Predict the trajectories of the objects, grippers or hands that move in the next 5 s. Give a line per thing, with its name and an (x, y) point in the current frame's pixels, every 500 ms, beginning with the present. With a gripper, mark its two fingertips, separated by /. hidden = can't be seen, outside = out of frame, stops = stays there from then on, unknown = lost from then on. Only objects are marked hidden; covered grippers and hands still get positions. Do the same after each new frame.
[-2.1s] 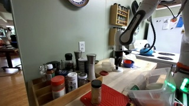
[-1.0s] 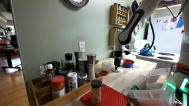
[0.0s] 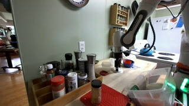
white round lid: (117, 70) (117, 70) (118, 67) (116, 60) (111, 59) (108, 61) (107, 62) stops
gripper: (119, 68)/(117, 71) (119, 68)/(117, 71) (119, 65)/(118, 68) (116, 58)/(116, 60) (111, 57)/(111, 60) (108, 60)/(108, 63) (106, 60)/(106, 63) stops

